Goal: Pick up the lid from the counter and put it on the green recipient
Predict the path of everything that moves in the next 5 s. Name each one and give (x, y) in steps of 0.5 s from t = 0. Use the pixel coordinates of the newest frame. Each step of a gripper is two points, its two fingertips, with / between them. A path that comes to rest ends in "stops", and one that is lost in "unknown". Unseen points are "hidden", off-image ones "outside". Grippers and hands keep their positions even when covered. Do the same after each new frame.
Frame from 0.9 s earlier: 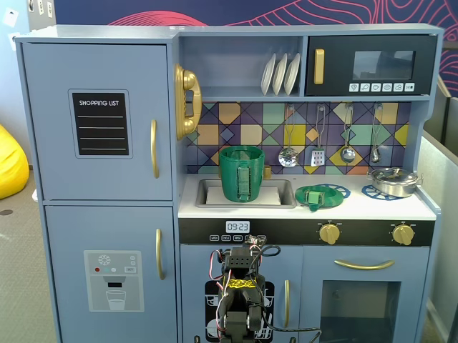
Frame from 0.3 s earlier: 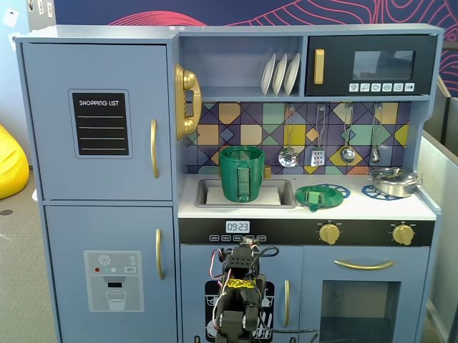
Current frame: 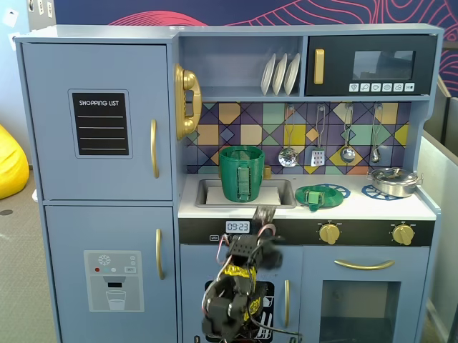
green round lid: (319, 197) (319, 197) (319, 197) (319, 196) (315, 186) (280, 147) (250, 138) (242, 143) (241, 147) (241, 152) (242, 152)
black robot gripper: (260, 247)/(269, 249) (294, 209)/(312, 210) (308, 201)/(326, 204) (310, 198)/(324, 200) (307, 187)/(317, 188) (273, 148)/(284, 148) (246, 138)/(257, 138) (239, 143)/(251, 142) (239, 147)/(251, 146) (238, 152)/(252, 150) (235, 146)/(251, 144)

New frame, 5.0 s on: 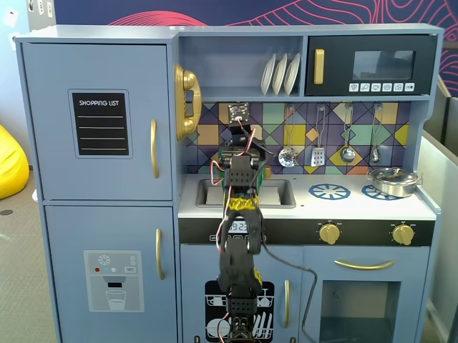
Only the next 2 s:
black robot gripper: (235, 146)/(251, 144) (235, 216)/(248, 216) (239, 259)/(246, 259) stops

